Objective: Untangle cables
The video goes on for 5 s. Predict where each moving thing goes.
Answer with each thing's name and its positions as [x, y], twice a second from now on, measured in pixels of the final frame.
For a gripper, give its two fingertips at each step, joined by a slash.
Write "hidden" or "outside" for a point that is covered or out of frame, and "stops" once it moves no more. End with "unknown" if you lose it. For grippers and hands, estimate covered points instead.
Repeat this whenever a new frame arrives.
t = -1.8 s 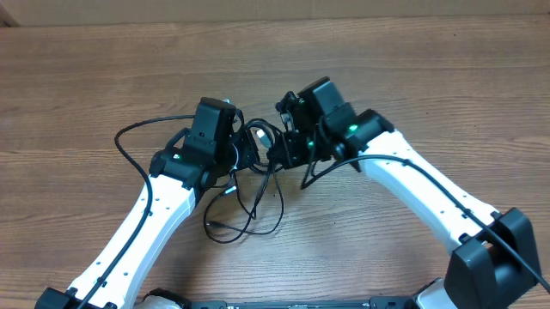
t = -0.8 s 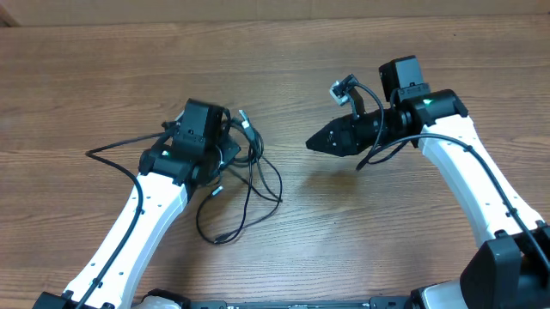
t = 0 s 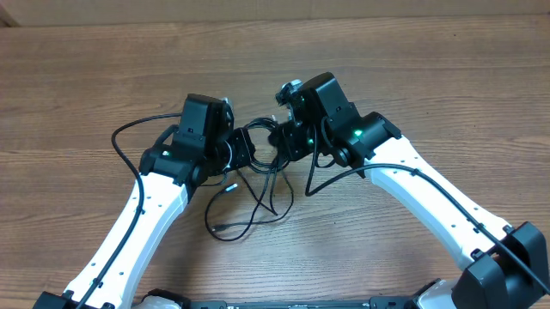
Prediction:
long black cable: [252, 178] [244, 184] [239, 182] [241, 177] [247, 180] [249, 180] [254, 175] stops
thin black cable: [265, 174] [261, 178] [257, 177] [261, 173] [269, 175] [271, 175] [269, 168] [271, 165] stops
robot's left gripper: [254, 148]/[254, 148] [253, 155]/[253, 155] [222, 152]/[222, 152] [248, 135]/[248, 135] [255, 146]/[255, 146] [257, 146]/[258, 146] [252, 140]/[252, 140] [255, 131]/[255, 131] [255, 130]/[256, 130] [254, 137]/[254, 137] [254, 137]/[255, 137]
robot's right gripper: [278, 139]/[287, 134] [285, 166]/[285, 166] [285, 180]/[285, 180] [281, 159]/[295, 149] [283, 140]/[296, 131] [283, 146]/[295, 137] [276, 155]/[294, 144] [281, 156]/[288, 153] [266, 178]/[272, 174] [285, 157]/[297, 150] [289, 159]/[302, 152]

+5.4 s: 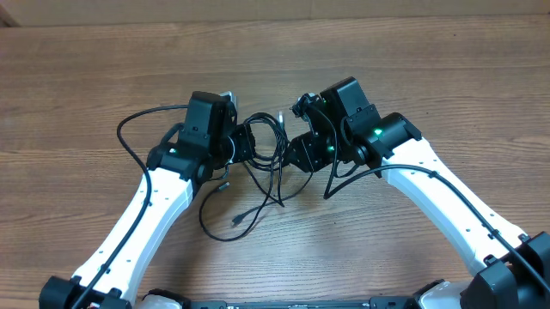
long black cable: [253, 173] [257, 170] [261, 161] [266, 152] [270, 153] [274, 157] [280, 162] [278, 170] [273, 176] [264, 129] [268, 137]
thin black cable: [273, 166] [274, 161] [270, 154] [276, 146] [283, 146] [288, 150] [294, 153] [292, 159] [293, 167] [277, 118] [282, 123]
black USB cable: [266, 152] [269, 146] [269, 135] [273, 128] [280, 131] [288, 137] [293, 143] [292, 151] [287, 159] [268, 98] [271, 106]
robot's left gripper: [252, 141]/[253, 140] [263, 139]/[263, 139] [256, 128]/[257, 128] [267, 117]/[267, 117] [267, 119]/[267, 119] [277, 124]/[277, 124] [286, 130]/[286, 130] [283, 137]/[283, 137] [286, 132]/[287, 132] [253, 88]/[253, 87] [261, 97]/[261, 96]
robot's right gripper: [289, 157]/[304, 149] [284, 157]/[299, 149] [262, 176]/[273, 167] [265, 183]/[283, 171] [303, 155]/[326, 142] [314, 134]/[340, 125] [301, 132]/[322, 120] [305, 132]/[309, 130] [304, 154]/[306, 152] [299, 183]/[302, 180] [285, 160]/[301, 145]

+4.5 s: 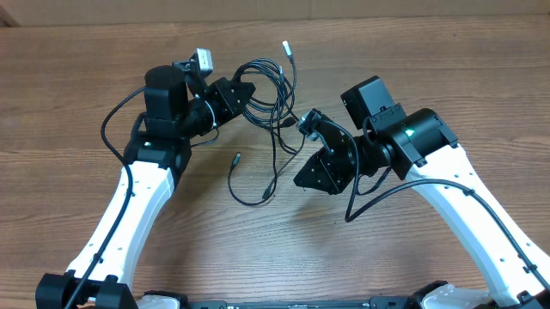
long black cable: [264, 129] [268, 137] [272, 146] [276, 145] [279, 109] [297, 149] [289, 145] [289, 143] [296, 143] [298, 141] [290, 147]
thin black cable: [277, 118] [282, 123] [288, 129] [289, 130] [275, 110] [275, 131] [271, 127] [269, 124] [279, 127] [282, 129] [272, 131]
black USB cable: [268, 98] [271, 106] [274, 114] [274, 119] [266, 112] [264, 124] [260, 121] [258, 119] [267, 119] [278, 119] [268, 122]
robot's left gripper: [253, 88]/[253, 87] [261, 97]/[261, 96] [265, 102]/[265, 102] [277, 106]/[277, 106] [257, 105]/[257, 105] [257, 106]/[257, 106] [254, 95]/[254, 95] [261, 94]/[261, 94] [268, 103]/[268, 103] [248, 109]/[248, 109] [215, 118]/[216, 118]
robot's right gripper: [299, 183]/[302, 180] [285, 160]/[301, 145] [289, 146]/[314, 133] [289, 132]/[322, 122] [319, 99]/[362, 106] [324, 107]/[363, 115] [298, 113]/[329, 114] [274, 113]/[294, 105] [302, 121]/[302, 121] [375, 119]/[375, 119] [417, 115]/[426, 121]

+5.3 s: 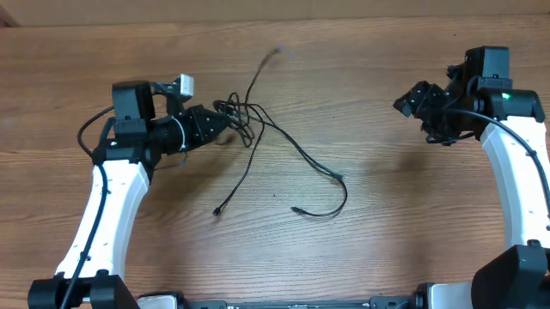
long black cable: [284, 150] [303, 153] [314, 154] [320, 149] [337, 135] [339, 131] [321, 139] stops
thin black cable: [266, 131] [282, 131] [292, 130] [291, 130] [287, 128] [284, 124] [274, 127] stops
black USB cable: [244, 126] [261, 125] [272, 123] [269, 123] [259, 123] [246, 123] [242, 136] stops
robot's left gripper: [229, 120]/[229, 120] [266, 111]/[266, 111] [272, 113]/[272, 113] [274, 113]/[274, 113] [220, 106]/[220, 106] [197, 113]/[197, 113] [182, 126]/[186, 122] [212, 127]/[225, 119] [229, 126]/[241, 120] [221, 123]/[230, 114] [222, 124]/[229, 114]
robot's right gripper: [397, 108]/[422, 126] [329, 120]/[358, 122] [304, 139]/[330, 125] [323, 134]/[323, 134] [399, 122]/[399, 122] [411, 121]/[411, 121] [397, 118]/[423, 125] [386, 116]/[422, 126] stops

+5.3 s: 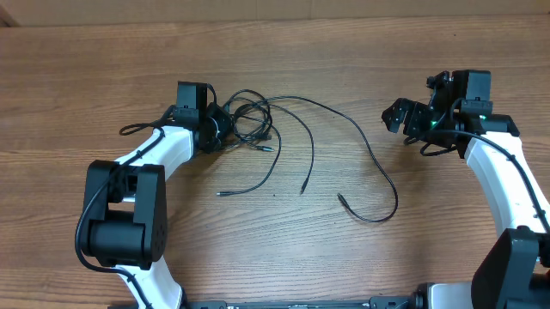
long black cable: [321, 140] [320, 140] [320, 140] [322, 139] [322, 144] [322, 150] stops
thin black cable: [274, 126] [272, 128] [271, 129] [272, 129] [272, 133] [271, 137] [271, 137] [271, 137] [271, 139] [272, 140] [272, 129]
black USB cable: [243, 137] [240, 136] [239, 133] [244, 126] [243, 136] [242, 149] [238, 149] [238, 149] [237, 151] [235, 152] [234, 140]
robot's left gripper: [229, 125]/[229, 125] [239, 103]/[239, 103] [241, 80]/[241, 80] [244, 72]/[244, 72] [243, 75]/[243, 75] [194, 124]/[224, 104] [206, 153]/[223, 139] [213, 150]/[227, 145] [233, 145]/[233, 145] [227, 143]/[227, 143] [241, 113]/[241, 113]
robot's right gripper: [386, 118]/[422, 128] [369, 126]/[399, 137] [337, 134]/[358, 144] [286, 156]/[313, 148] [279, 157]/[309, 150] [284, 154]/[316, 149] [288, 155]/[322, 150] [290, 154]/[324, 149] [290, 154]/[324, 149] [289, 152]/[324, 147] [270, 150]/[300, 141]

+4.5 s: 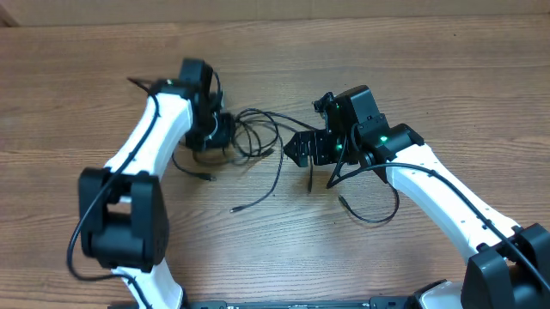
long black cable: [322, 152] [320, 149] [328, 149] [326, 152] [324, 155] [322, 158] [322, 159] [327, 158] [346, 154] [358, 153] [358, 154]
thin black cable: [272, 140] [272, 129] [283, 128] [280, 132] [277, 136] [274, 140] [274, 143] [277, 141] [303, 134] [321, 131] [322, 134]
black USB cable: [235, 152] [234, 140] [247, 132] [251, 122] [254, 111] [256, 99] [266, 86] [288, 77] [333, 64] [376, 50] [395, 62]
robot's left gripper: [227, 143]/[227, 143] [241, 113]/[241, 113] [270, 99]/[270, 99] [270, 83]/[270, 84] [262, 63]/[262, 63] [263, 43]/[263, 44] [276, 37]/[276, 37] [283, 44]/[283, 44] [268, 52]/[268, 52] [231, 63]/[255, 66] [228, 73]/[271, 73]
robot's right gripper: [289, 152]/[324, 147] [270, 150]/[300, 141] [267, 129]/[301, 125] [308, 105]/[342, 117] [304, 132]/[326, 127] [284, 152]/[300, 126] [260, 117]/[288, 83] [274, 85]/[285, 75] [342, 50]/[342, 50] [380, 52]/[380, 52] [385, 77]/[385, 77]

